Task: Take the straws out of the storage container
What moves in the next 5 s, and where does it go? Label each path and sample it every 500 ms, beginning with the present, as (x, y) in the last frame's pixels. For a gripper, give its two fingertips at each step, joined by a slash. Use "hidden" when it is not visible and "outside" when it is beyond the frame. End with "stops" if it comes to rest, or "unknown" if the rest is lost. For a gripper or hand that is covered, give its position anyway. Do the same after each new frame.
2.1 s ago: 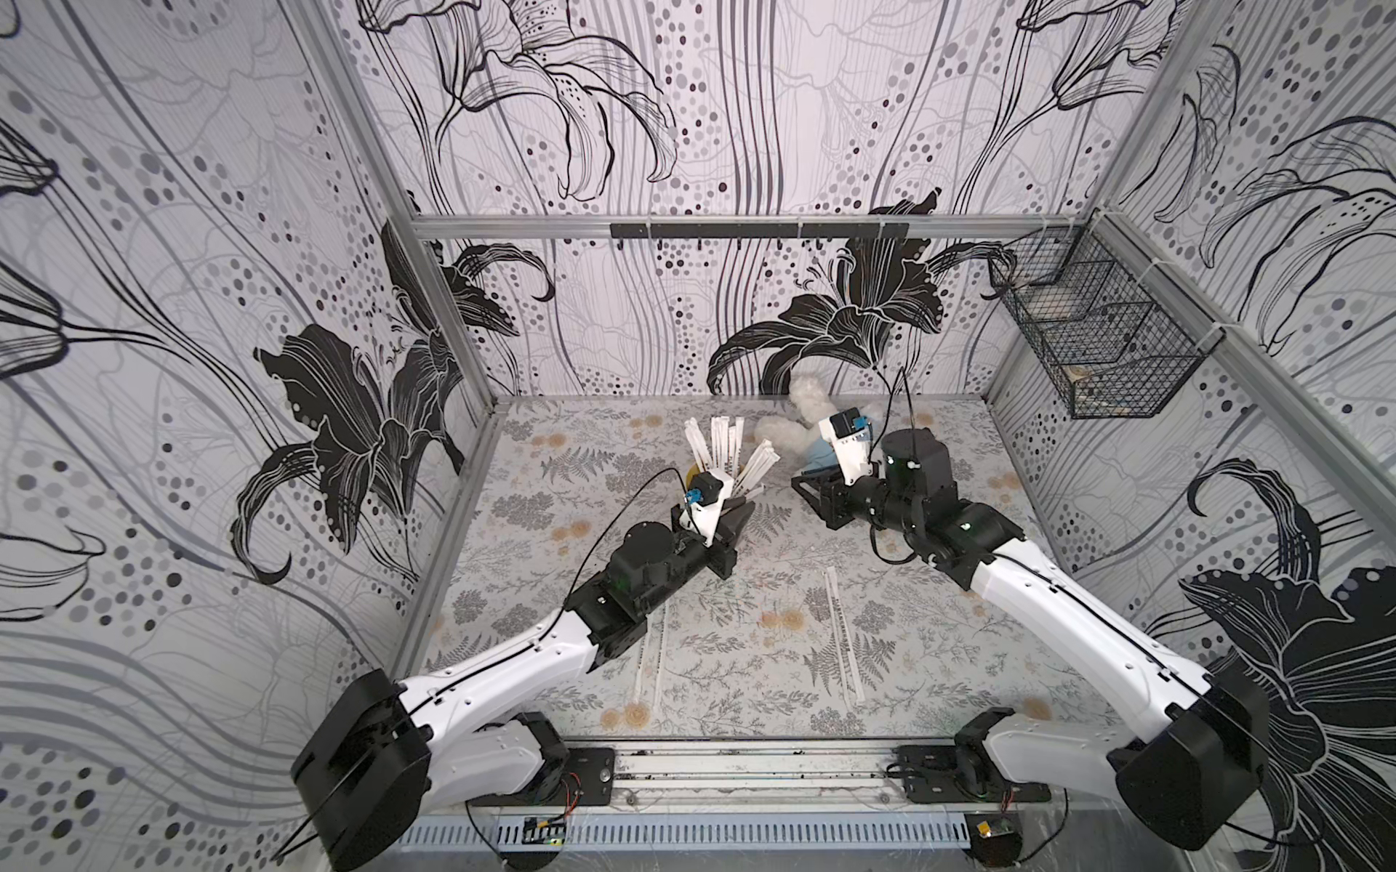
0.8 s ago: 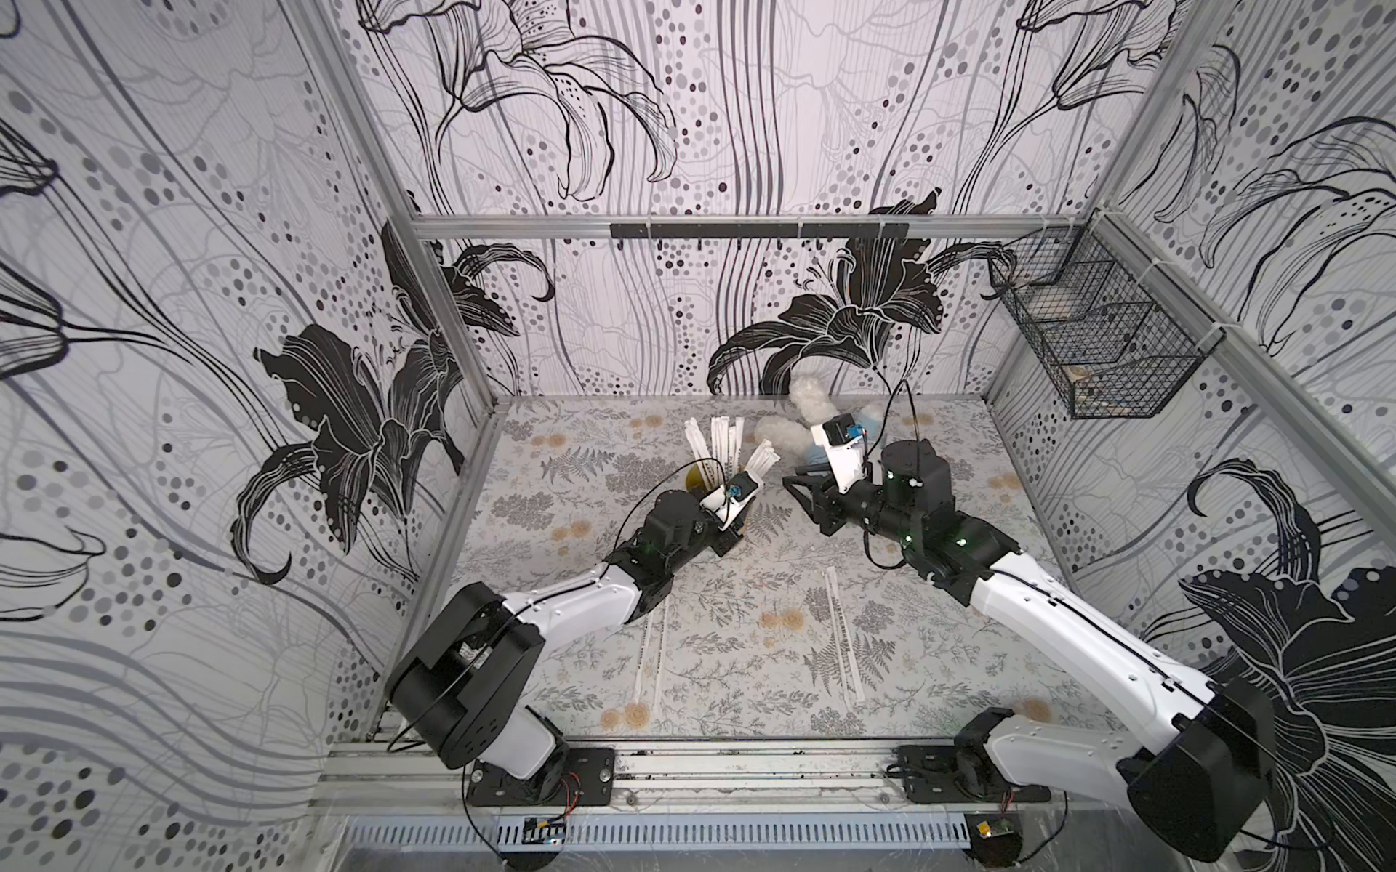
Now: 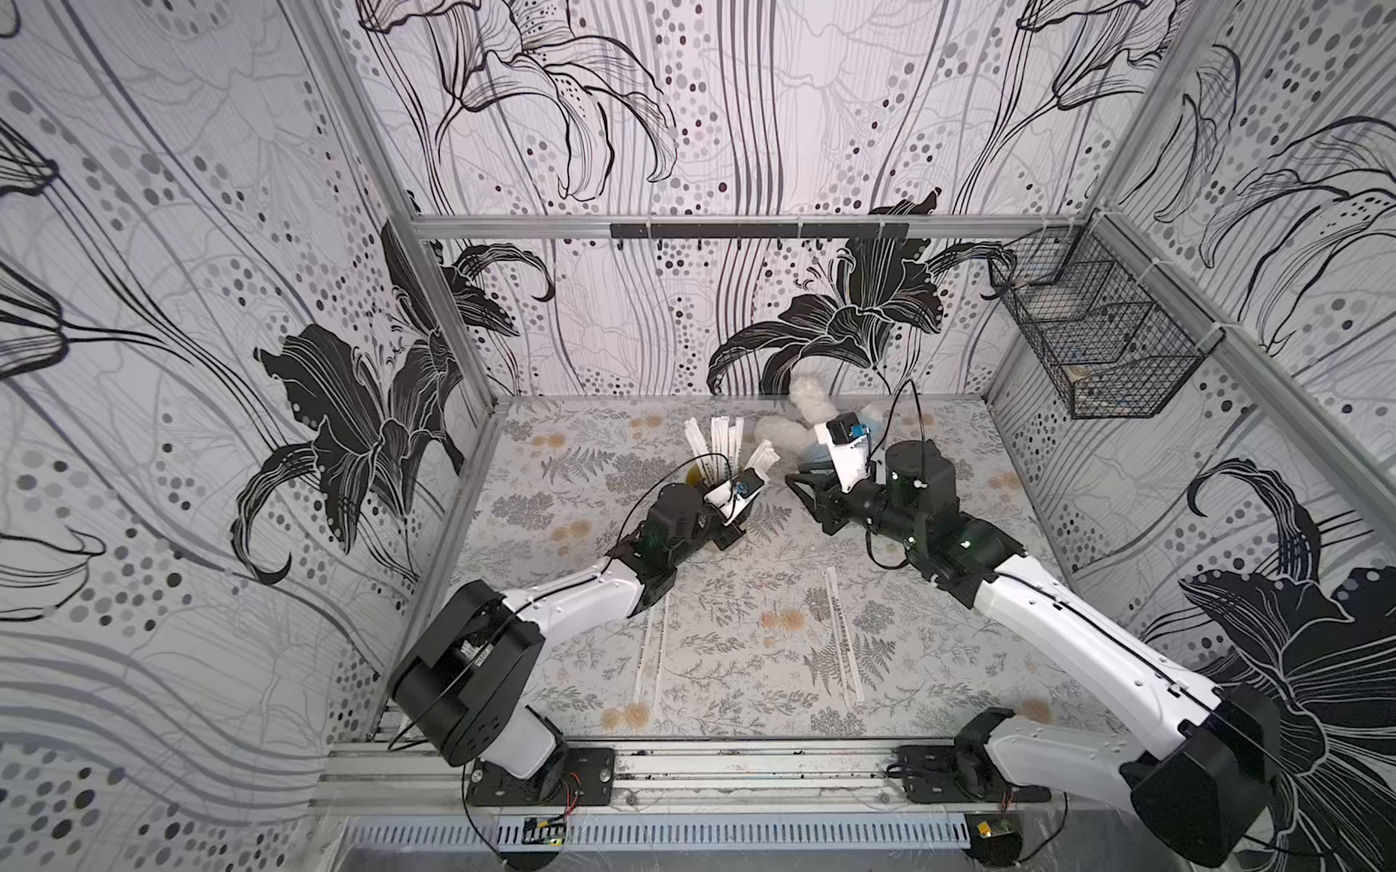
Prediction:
robot's left gripper: (745, 480)/(753, 490) (748, 482)/(754, 489) (747, 478)/(753, 485) (749, 477)/(749, 478) (741, 462)/(754, 476) (747, 467)/(754, 474) (744, 465)/(748, 469) (742, 464)/(749, 471) (744, 469)/(744, 469) (733, 451)/(733, 451) (724, 449)/(724, 449)
robot's right gripper: (786, 476)/(799, 466) (786, 476)/(799, 467) (786, 476)/(799, 467) (789, 474)/(802, 465) (792, 478)/(804, 468) (793, 478)/(805, 468) (793, 478)/(805, 468) (793, 478)/(805, 468) (793, 480)/(805, 470) (792, 480)/(803, 471) (761, 491)/(772, 479)

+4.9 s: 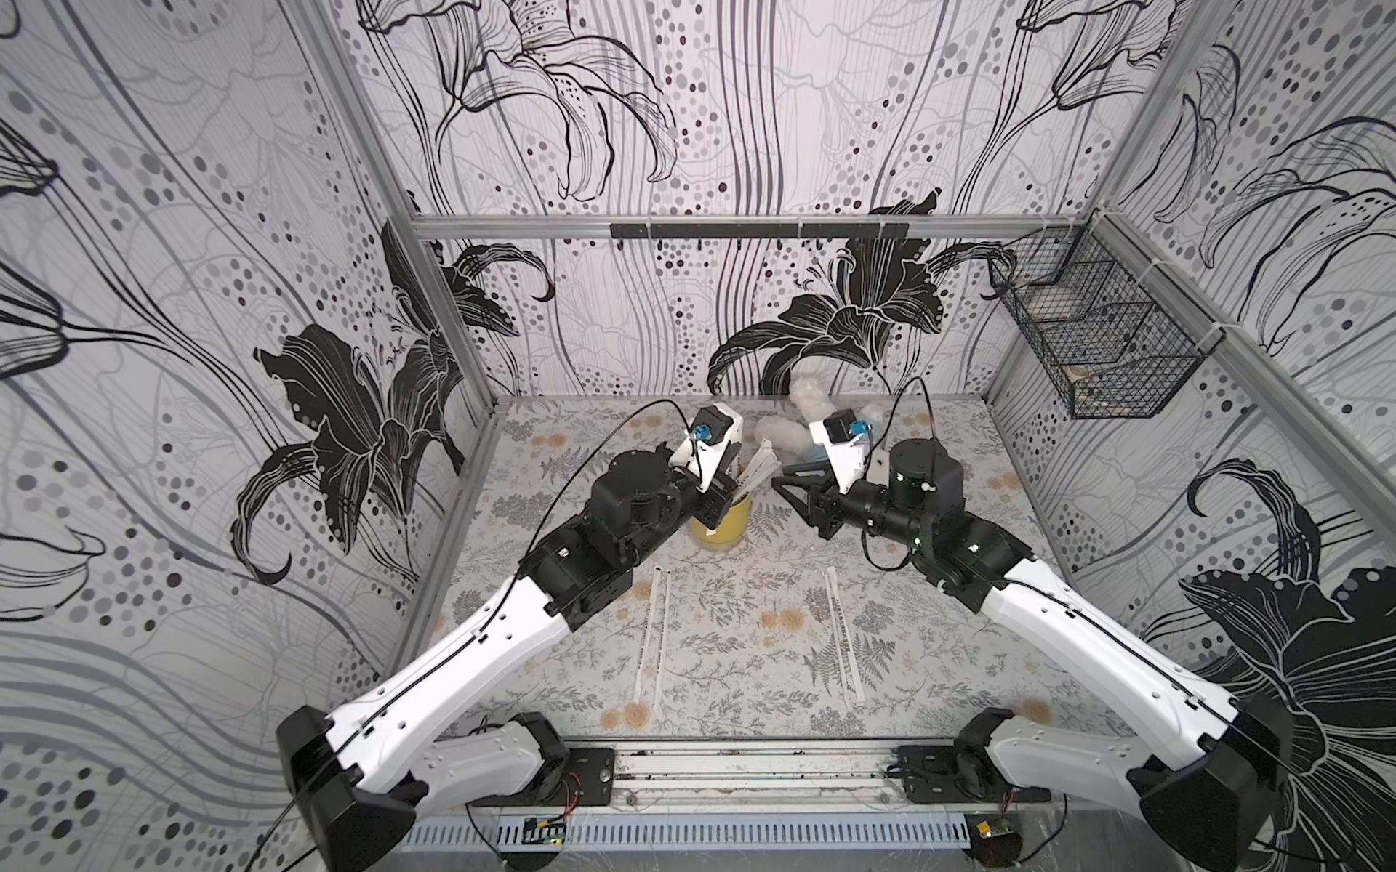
white wrapped straw: hidden (676, 584) (659, 623) (660, 633) stops
robot's left gripper: (732, 444)/(732, 444) (689, 508)/(689, 508) (660, 550)/(660, 550) (662, 574)/(662, 574) (656, 570)/(663, 571) (658, 557)/(664, 558) (679, 533)/(688, 535) (670, 516)/(683, 520) stops
robot's right gripper: (774, 481)/(784, 471) (713, 531)/(722, 516) (695, 560)/(704, 544) (704, 558)/(714, 542) (706, 559)/(716, 543) (717, 551)/(729, 534) (710, 498)/(724, 486) (677, 440)/(692, 431) stops

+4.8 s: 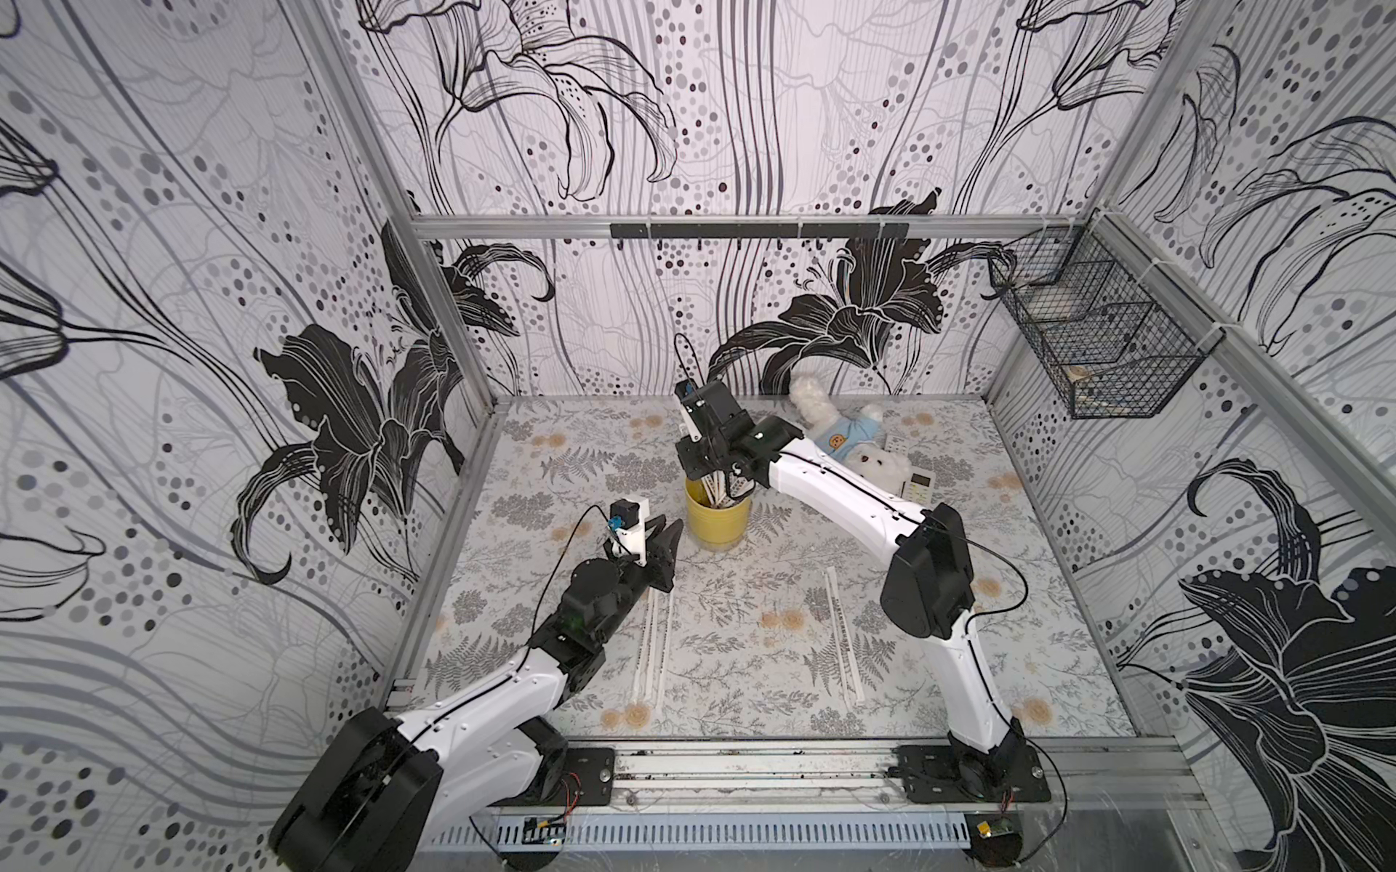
white wrapped straw: (720, 473) (718, 476) (718, 477) (718, 477) (718, 477) (716, 478) (714, 479) (713, 480) (712, 475) (719, 471) (758, 489)
robot's left gripper: (667, 518)/(681, 523) (668, 519)/(682, 523) (670, 519)/(684, 524) (670, 520)/(684, 525) (671, 520)/(685, 525) (671, 520)/(685, 525) (671, 520)/(685, 525) (671, 520)/(685, 525) (669, 515)/(683, 520) (669, 513)/(681, 518) (724, 535)/(734, 543)
robot's right gripper: (684, 444)/(694, 439) (684, 450)/(699, 444) (682, 455)/(697, 448) (688, 449)/(698, 445) (681, 447)/(692, 442) (679, 450)/(689, 446) (688, 450)/(688, 450) (689, 448)/(689, 448) (688, 424)/(688, 424) (682, 385)/(683, 385) (740, 395)/(740, 395)

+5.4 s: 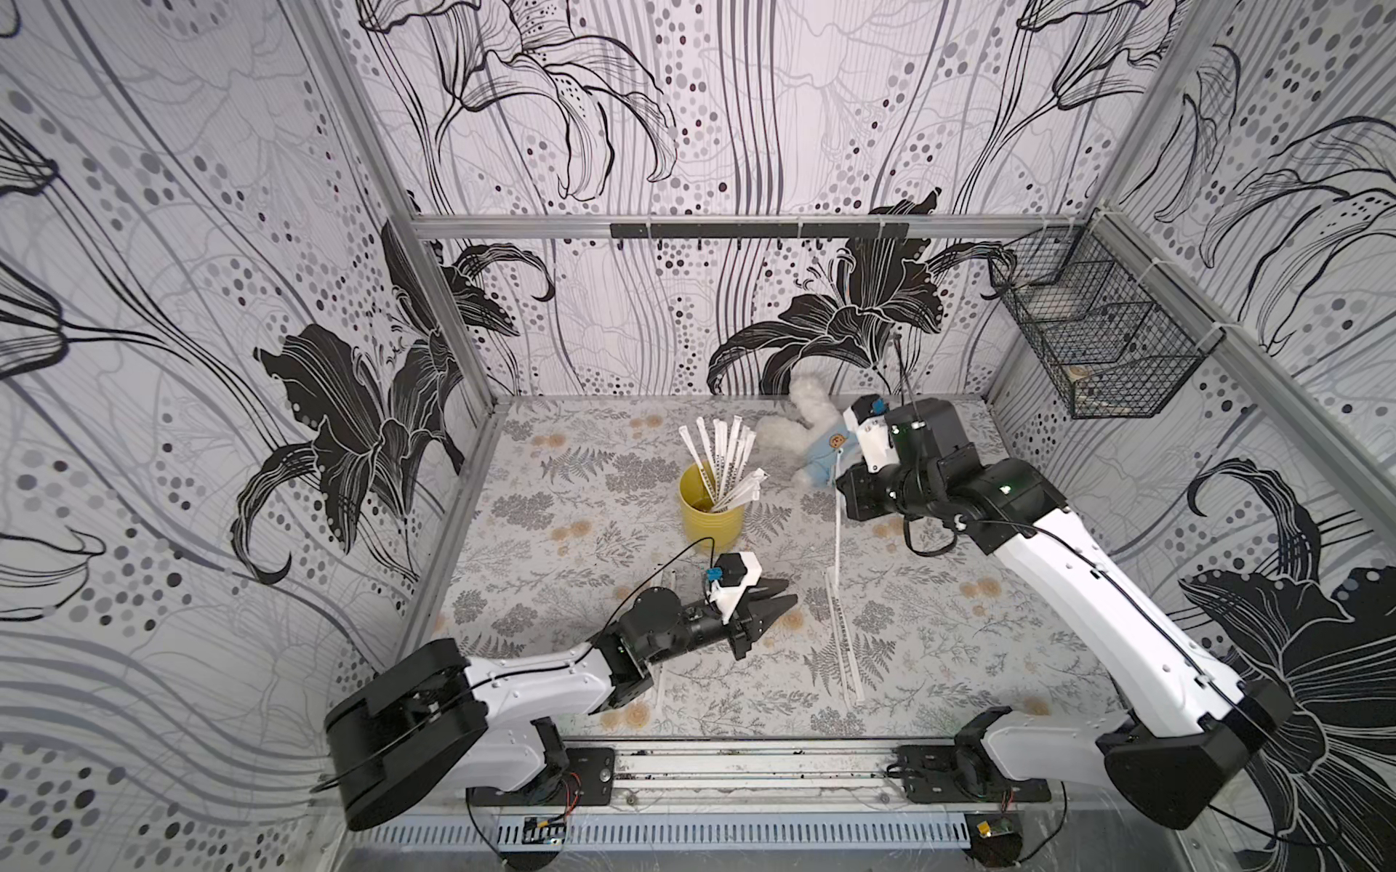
white wrapped straw: (838, 545) (852, 618) (859, 632) stops
robot's left gripper: (787, 582)/(795, 594) (814, 601)/(820, 612) (818, 600)/(824, 611) (819, 601)/(825, 612) (818, 603)/(824, 613) (812, 587)/(817, 597) (751, 512)/(759, 518) (725, 496)/(734, 504) (732, 500)/(741, 508) (735, 492)/(742, 498) (732, 489)/(740, 497)
robot's right gripper: (836, 479)/(836, 479) (843, 550)/(843, 550) (847, 565)/(847, 565) (846, 572)/(846, 572) (844, 574)/(852, 573) (845, 545)/(855, 545) (811, 483)/(825, 477) (787, 476)/(801, 467) stops

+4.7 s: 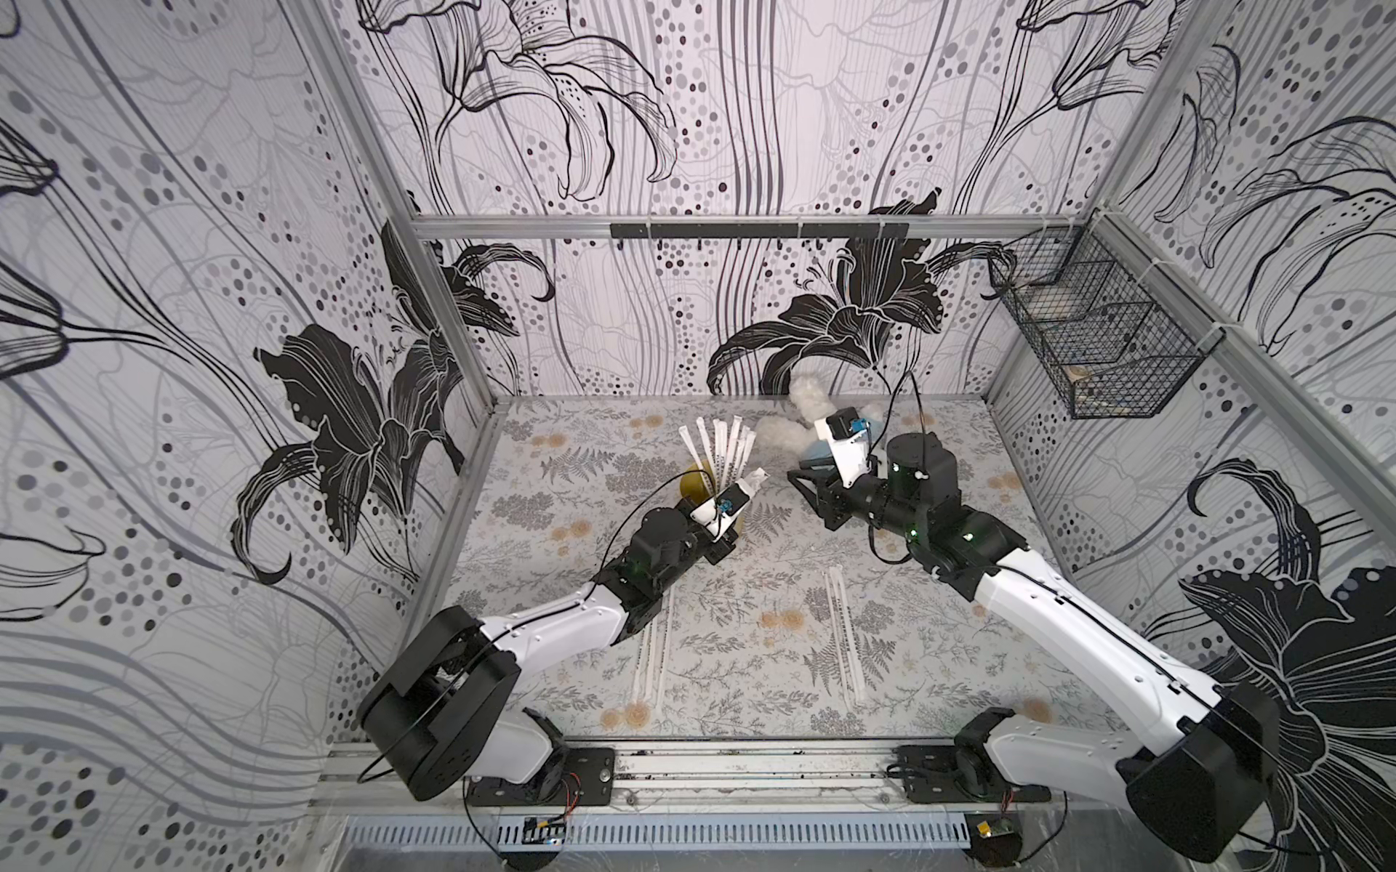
white wrapped straw: (731, 504) (731, 504) (731, 504) (731, 504) (731, 504) (731, 504) hidden hidden (678, 593) (662, 619) (643, 640)
robot's left gripper: (735, 492)/(739, 496) (733, 489)/(741, 497) (738, 495)/(741, 498) (738, 495)/(738, 495) (733, 486)/(746, 502) (741, 496)/(743, 499) (740, 489)/(740, 489) (740, 458)/(740, 458) (715, 503)/(715, 503) (676, 550)/(676, 550) (668, 576)/(668, 576)
robot's right gripper: (788, 472)/(800, 463) (789, 472)/(800, 463) (790, 472)/(801, 463) (791, 472)/(802, 463) (795, 472)/(805, 464) (796, 474)/(807, 466) (797, 473)/(808, 465) (788, 482)/(802, 469) (759, 513)/(771, 495) (749, 532)/(762, 517) (751, 540)/(764, 524)

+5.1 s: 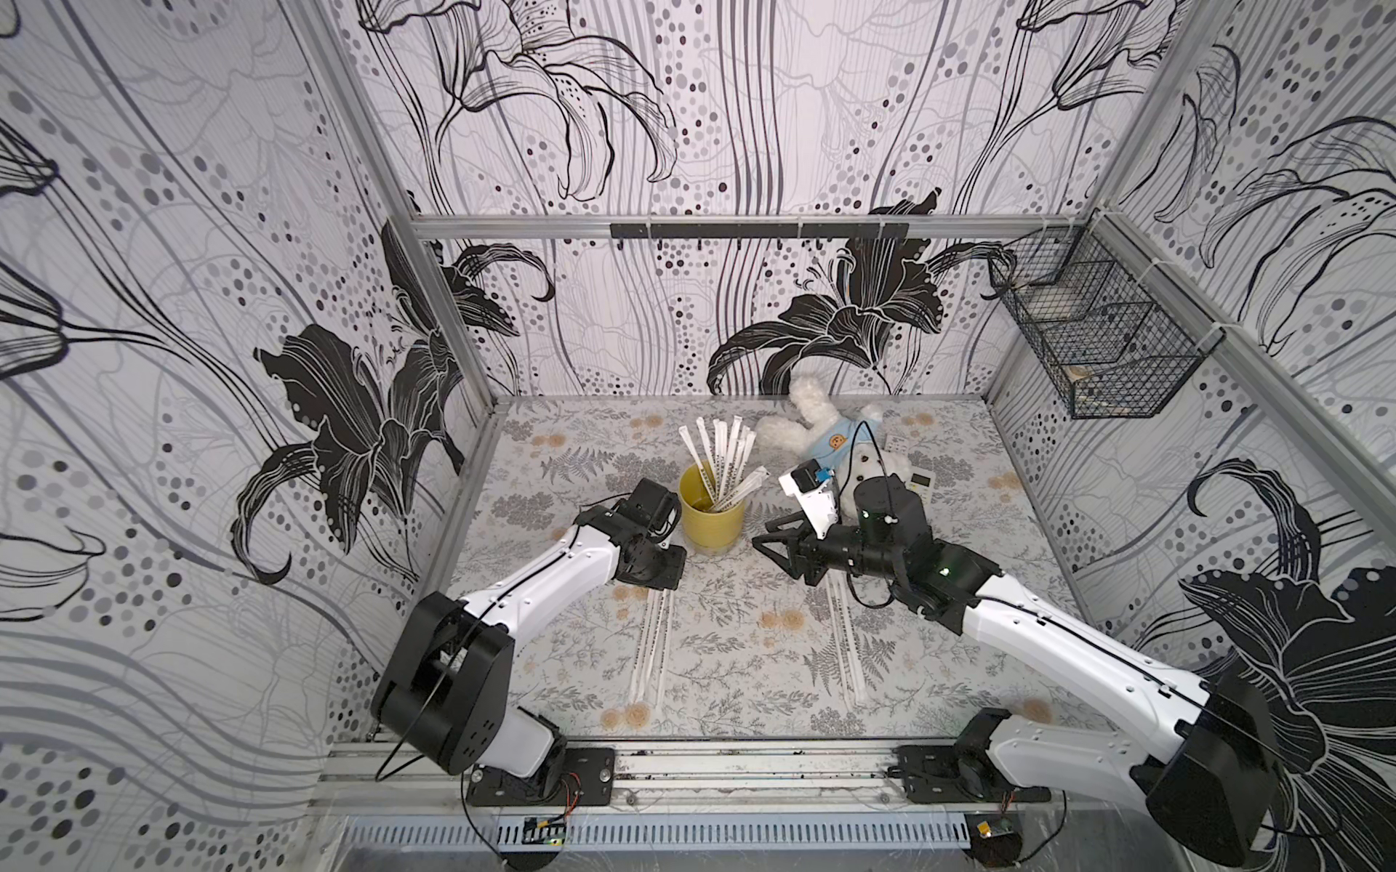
robot's left gripper: (668, 576)/(668, 576) (663, 578)/(669, 579) (662, 558)/(669, 559) (657, 528)/(668, 529) (655, 507)/(668, 509) (653, 506)/(666, 509) (655, 508)/(668, 511) (657, 509)/(670, 512) (658, 509)/(670, 512) (663, 507)/(675, 511) (669, 507)/(680, 511)
robot's right gripper: (752, 541)/(765, 526) (755, 539)/(768, 523) (757, 536)/(771, 520) (730, 499)/(747, 485) (684, 445)/(703, 435) (677, 436)/(695, 427) (678, 439)/(692, 433) (683, 439)/(688, 438) (687, 438)/(688, 437) (688, 427)/(688, 427) (679, 410)/(679, 410)

